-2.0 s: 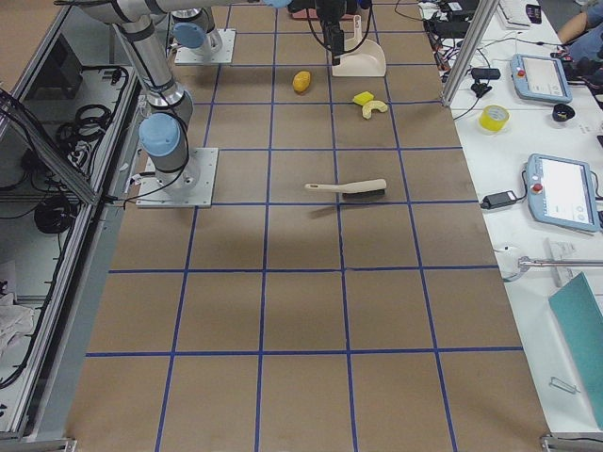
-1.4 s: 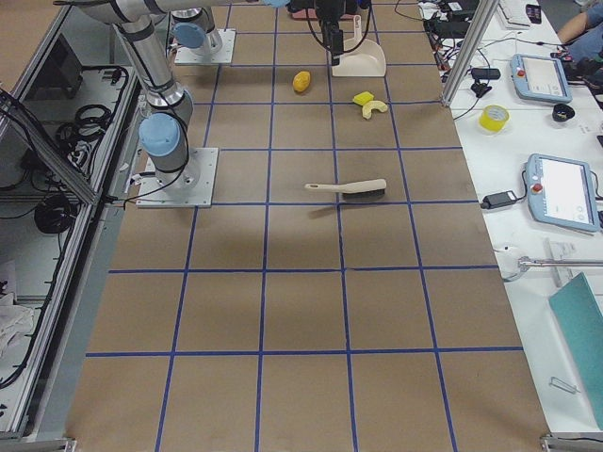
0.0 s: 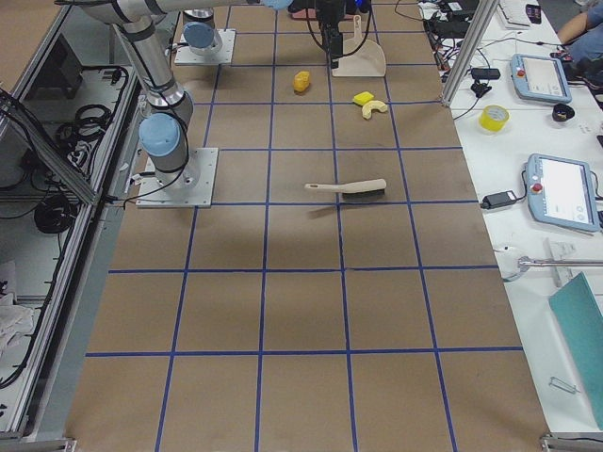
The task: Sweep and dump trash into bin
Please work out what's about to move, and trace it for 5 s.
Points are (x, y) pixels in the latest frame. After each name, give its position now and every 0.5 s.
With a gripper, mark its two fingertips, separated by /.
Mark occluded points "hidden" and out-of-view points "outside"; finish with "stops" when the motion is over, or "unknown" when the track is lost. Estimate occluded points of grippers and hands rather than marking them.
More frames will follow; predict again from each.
robot's left gripper: (355, 1)/(337, 7) (364, 9)/(345, 14) (365, 17)/(346, 20) (364, 23)/(345, 25) (364, 27)/(345, 28) (363, 30)/(347, 31) (361, 33)/(351, 34) (363, 33)/(350, 33) (364, 31)/(347, 32) (361, 33)/(348, 33) (357, 32)/(350, 32)
robot's right gripper: (328, 50)/(335, 69) (332, 56)/(340, 74) (349, 78)/(358, 95) (353, 98)/(363, 117) (350, 124)/(360, 143) (348, 145)/(357, 166) (340, 166)/(349, 186) (331, 178)/(339, 198) (323, 184)/(329, 202) (317, 188)/(322, 202) (318, 192)/(320, 198)

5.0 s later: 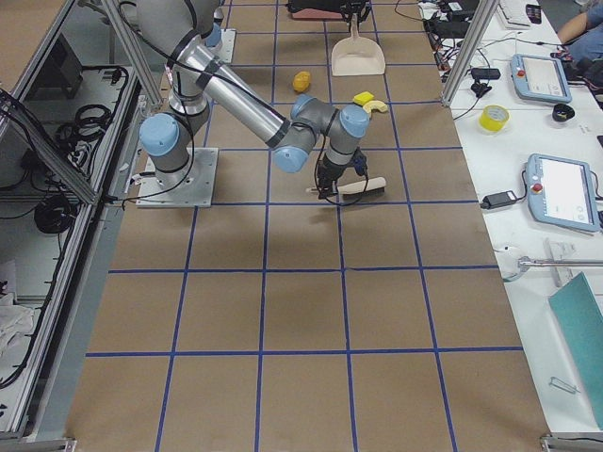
beige hand brush with black bristles: (352, 188) (361, 169) (368, 146) (372, 116) (368, 94) (359, 75) (351, 57) (350, 51) (330, 57) (302, 70) (281, 80)
beige dustpan: (357, 54) (356, 53) (355, 53) (354, 56) (354, 56) (354, 56) (354, 56) (353, 56) (344, 54) (327, 54) (310, 55)
yellow sponge piece: (363, 98) (363, 98) (363, 98) (363, 97) (357, 89) (348, 77) (340, 65) (337, 62) (329, 57) (312, 56) (295, 58)
pale curved bread piece: (374, 107) (374, 107) (374, 107) (374, 107) (369, 95) (362, 77) (354, 59) (353, 55) (344, 52) (327, 52) (311, 53)
robot's left gripper: (357, 32)/(350, 32) (355, 31)/(348, 31) (355, 33)/(348, 32) (355, 33)/(348, 33) (355, 33)/(348, 33) (355, 33)/(348, 33) (355, 34)/(348, 34) (355, 33)/(348, 33) (349, 30)/(343, 29) (329, 29)/(322, 29) (315, 29)/(308, 28)
robot's right gripper: (318, 192)/(320, 198) (328, 172)/(329, 178) (341, 130)/(342, 135) (343, 110)/(344, 114) (338, 96)/(339, 100) (328, 75)/(328, 79) (322, 47)/(322, 52) (323, 40)/(322, 44) (302, 47)/(301, 50) (267, 63)/(265, 66) (252, 67)/(249, 70)

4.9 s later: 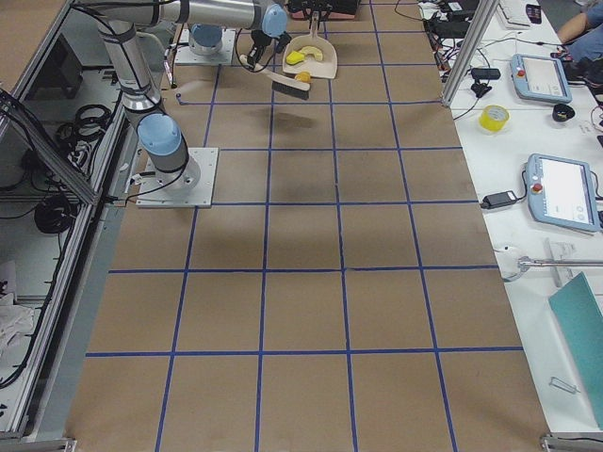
beige hand brush with black bristles: (280, 80) (287, 80) (293, 79) (300, 69) (306, 58) (308, 61) (316, 66) (338, 102) (360, 138) (380, 173) (373, 185)
beige dustpan: (310, 55) (309, 54) (308, 54) (307, 53) (307, 53) (307, 53) (308, 50) (315, 34) (322, 17) (329, 2) hidden
yellow sponge piece: (295, 58) (293, 58) (292, 57) (292, 58) (292, 61) (292, 61) (293, 59) (301, 40) (309, 22) (317, 5) hidden
orange potato-shaped lump: (301, 81) (303, 78) (304, 74) (311, 62) (320, 50) (321, 53) (322, 50) (330, 34) (338, 17) (345, 2) hidden
robot's left gripper: (316, 30)/(309, 29) (314, 26)/(307, 25) (314, 27)/(307, 26) (314, 28)/(307, 27) (314, 27)/(307, 27) (314, 27)/(308, 26) (314, 27)/(308, 26) (317, 24)/(310, 24) outside outside outside
robot's right gripper: (253, 67)/(250, 70) (254, 71)/(251, 74) (265, 73)/(262, 76) (276, 59)/(274, 63) (278, 50)/(277, 54) (279, 55)/(278, 58) (294, 60)/(294, 64) (329, 91)/(329, 95) (345, 131)/(345, 136) (346, 178)/(347, 183) (338, 186)/(339, 192)

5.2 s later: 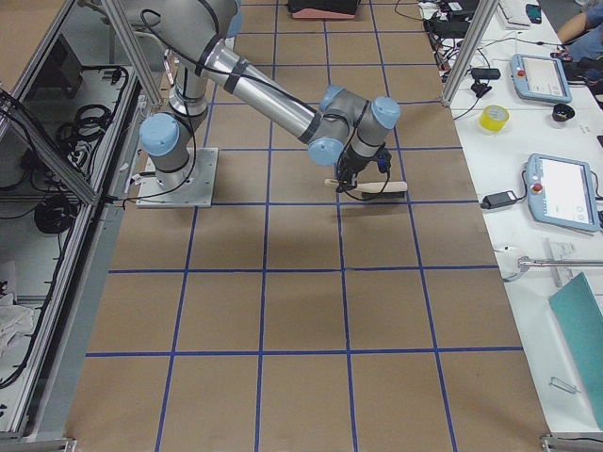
beige dustpan: hidden hidden hidden hidden (343, 3) (346, 10) (352, 29) (353, 40) (353, 50) (353, 57) (352, 57)
robot's left gripper: outside outside outside outside outside outside (360, 14)/(353, 14) (357, 29)/(350, 28) stops
robot's right gripper: (336, 185)/(337, 191) (335, 185)/(335, 191) (334, 185)/(335, 191) (335, 185)/(335, 192) (335, 181)/(337, 195) (348, 170)/(351, 191) (352, 129)/(357, 149) (339, 67)/(341, 86) (333, 48)/(333, 67) stops

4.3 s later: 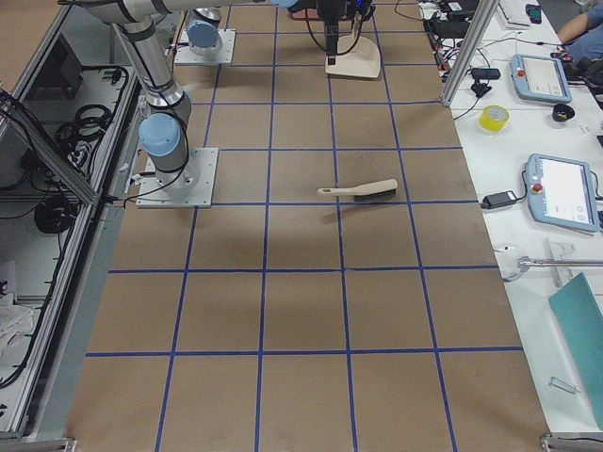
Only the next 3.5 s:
robot's left gripper: (359, 31)/(352, 30) (357, 32)/(351, 31) (356, 32)/(349, 32) (357, 31)/(349, 30) (364, 24)/(347, 23) (360, 8)/(341, 9) outside outside
robot's right gripper: (332, 46)/(332, 65) (330, 45)/(330, 64) (330, 44)/(330, 64) (329, 41)/(330, 61) (328, 34)/(328, 55) (326, 39)/(328, 58) (325, 41)/(328, 60) (318, 40)/(321, 58)

